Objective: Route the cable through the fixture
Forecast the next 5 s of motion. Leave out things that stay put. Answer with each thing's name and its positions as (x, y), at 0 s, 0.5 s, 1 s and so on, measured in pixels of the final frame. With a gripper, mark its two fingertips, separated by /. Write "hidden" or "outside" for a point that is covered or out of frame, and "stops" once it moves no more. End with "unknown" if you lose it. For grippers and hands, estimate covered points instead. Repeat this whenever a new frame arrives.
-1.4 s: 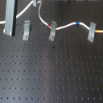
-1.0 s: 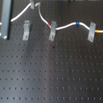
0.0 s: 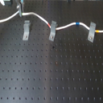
white cable with colored bands: (48, 25) (49, 25) (49, 25) (49, 25) (48, 26) (48, 26) (48, 26) (48, 26) stops
robot gripper: (21, 16)/(22, 15) (21, 17)/(23, 16) (22, 18)/(24, 17) (22, 20)/(24, 19) (21, 21)/(23, 20) (21, 22)/(22, 22) (21, 23)/(23, 23) (22, 23)/(23, 23) (23, 23)/(24, 23) (24, 23)/(26, 23) (27, 21)/(28, 20)

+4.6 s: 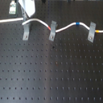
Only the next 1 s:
robot gripper: (25, 22)/(26, 22) (27, 20)/(29, 20) (28, 19)/(29, 19)

